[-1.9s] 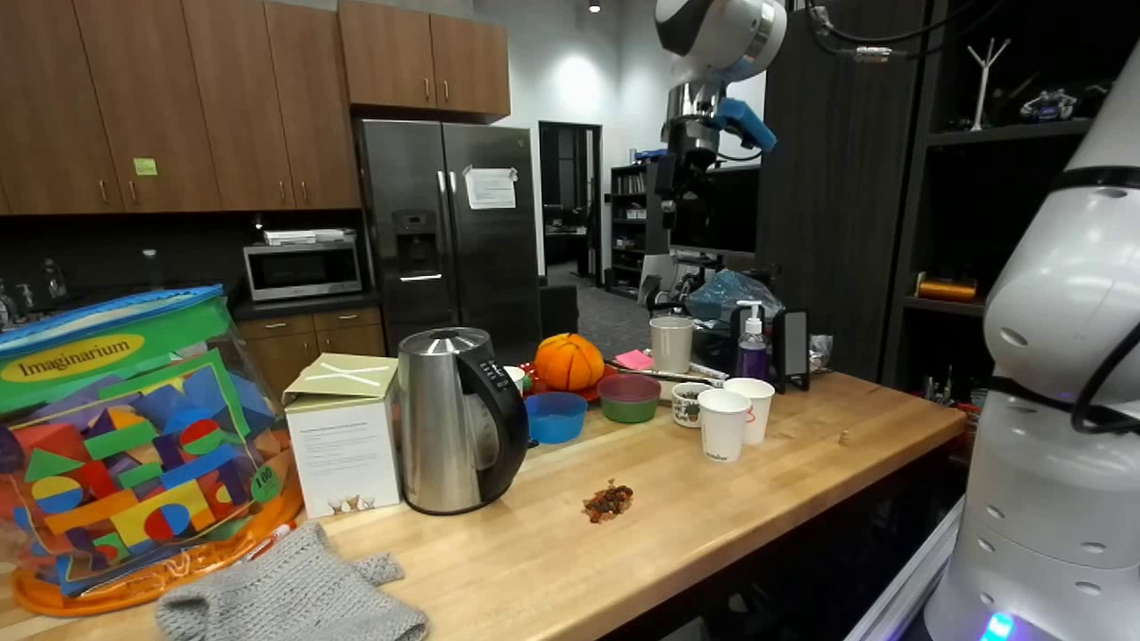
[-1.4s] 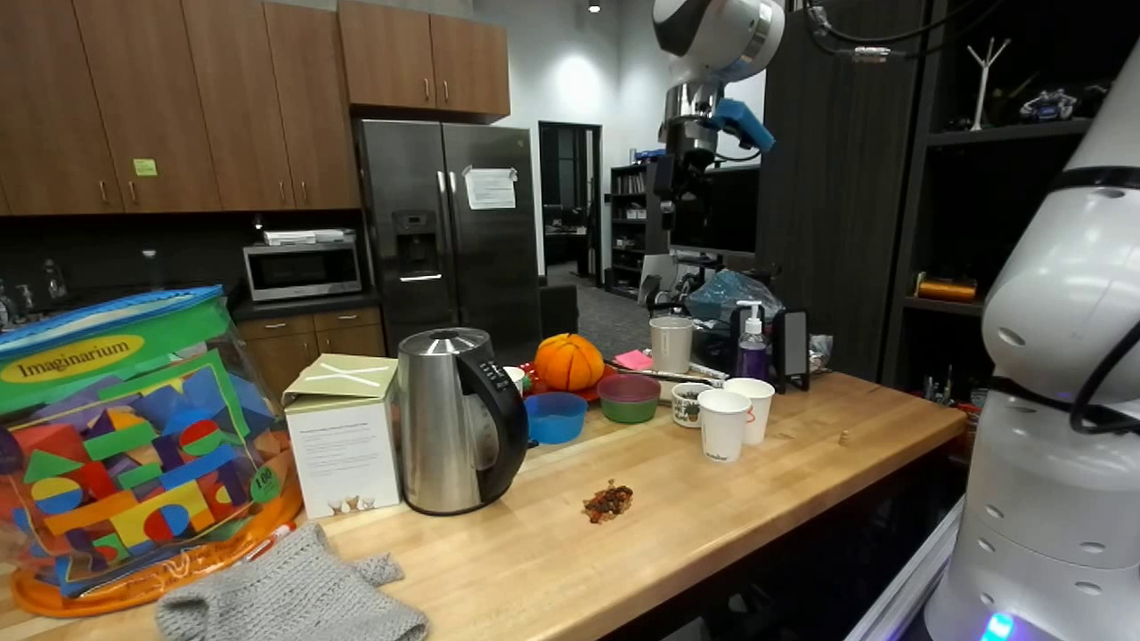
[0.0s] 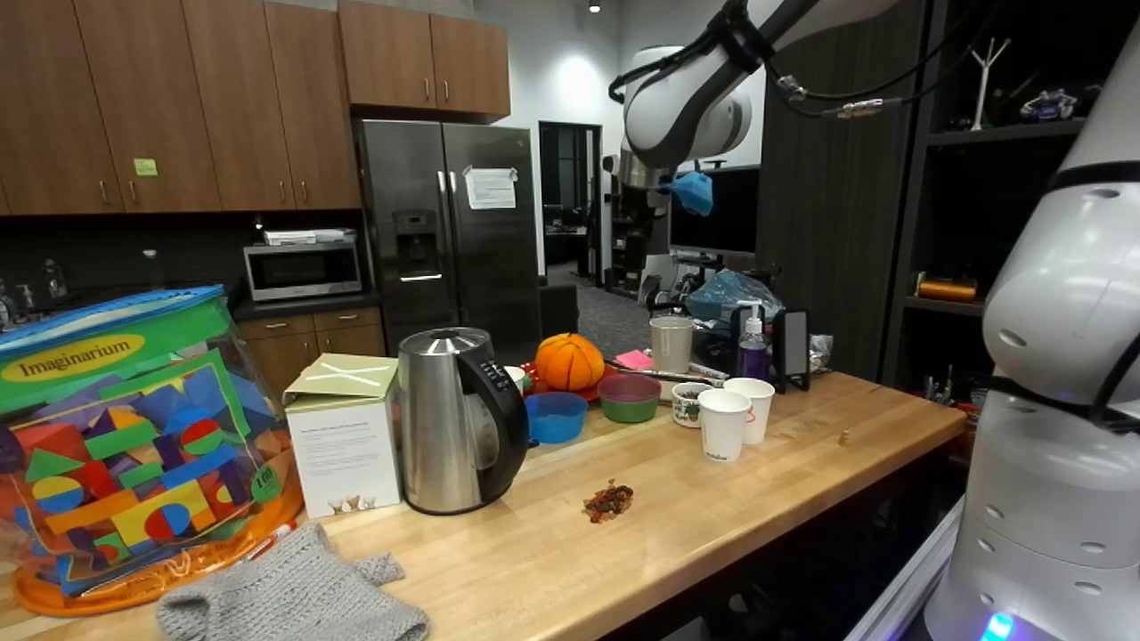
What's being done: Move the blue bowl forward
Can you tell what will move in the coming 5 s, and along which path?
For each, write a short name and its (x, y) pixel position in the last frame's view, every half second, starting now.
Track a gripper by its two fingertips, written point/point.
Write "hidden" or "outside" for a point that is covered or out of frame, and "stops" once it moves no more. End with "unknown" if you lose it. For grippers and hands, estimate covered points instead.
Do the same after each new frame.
gripper: (638, 269)/(631, 290) (624, 278)/(615, 299) (626, 280)/(617, 300) (624, 288)/(615, 308) (611, 303)/(607, 322) (634, 310)/(646, 328) (689, 306)/(724, 319) (705, 304)/(743, 318) (668, 296)/(690, 314) (607, 330)/(600, 350) (591, 360)/(577, 381)

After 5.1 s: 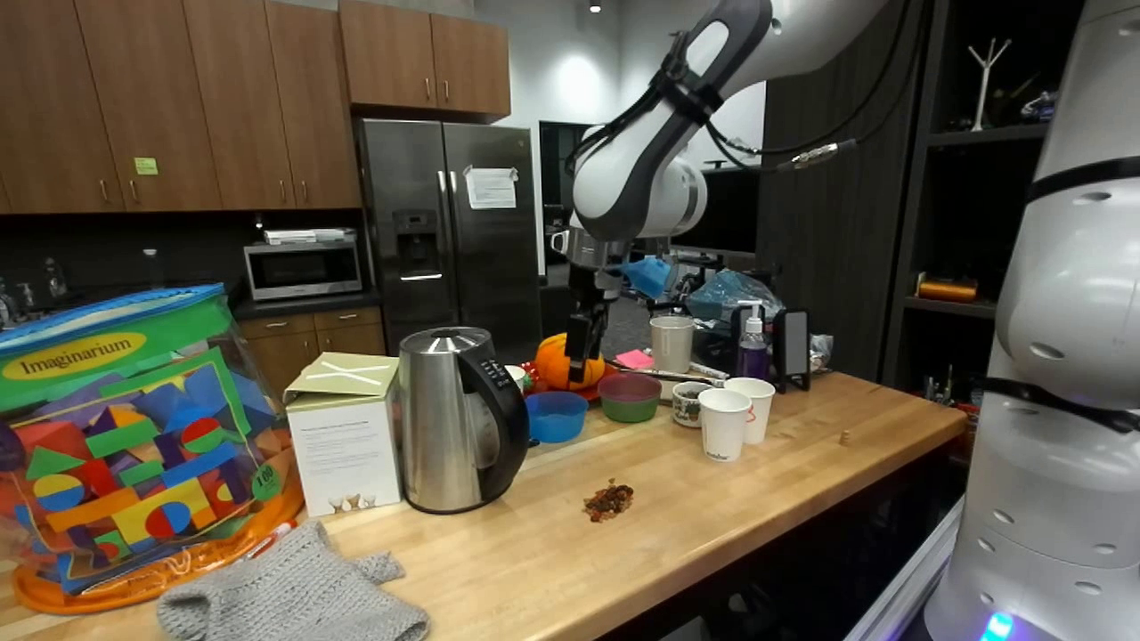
gripper: (591, 361)/(577, 382) (587, 372)/(577, 394) (567, 376)/(564, 399) (545, 383)/(556, 406) (552, 395)/(573, 420) (560, 407)/(582, 434) (571, 416)/(590, 443) (574, 418)/(589, 444) (560, 425)/(571, 450) (550, 424)/(561, 449) (562, 433)/(572, 458)

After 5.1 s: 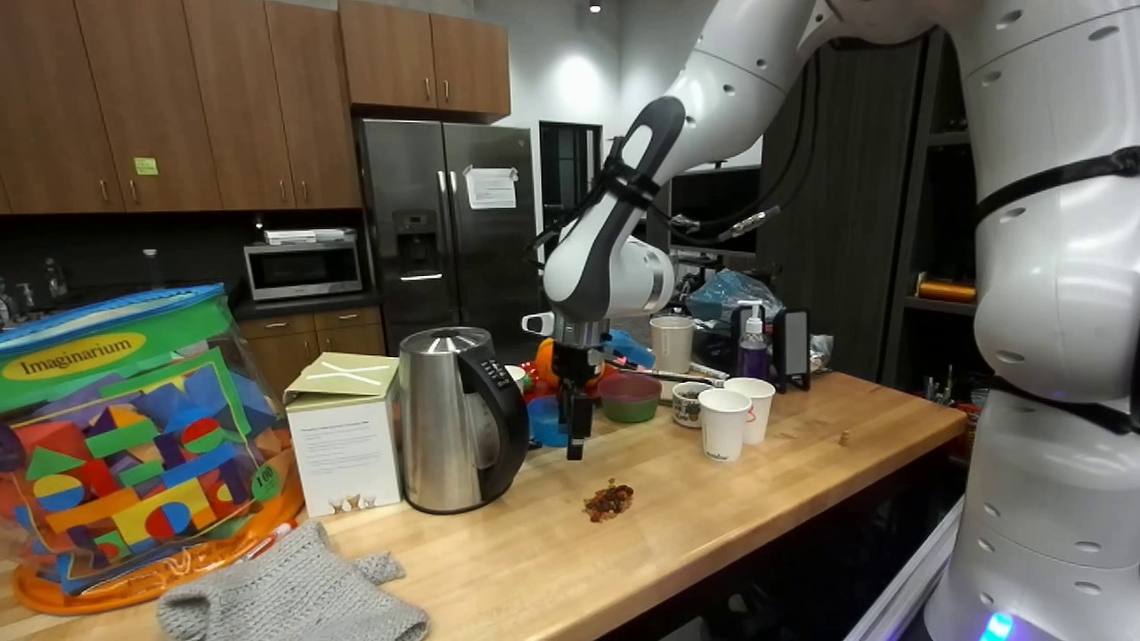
blue bowl: (558, 420) (568, 424) (588, 429) (613, 437) (637, 442) (652, 446) stops
gripper: (565, 434)/(575, 459) (589, 438)/(597, 462) (616, 437)/(625, 460) (640, 450)/(650, 472) (666, 460)/(678, 480) (684, 465)/(700, 487) (671, 430)/(684, 458) (641, 379)/(648, 410) (634, 321)/(635, 349) (630, 273)/(631, 299) (610, 263)/(611, 289)

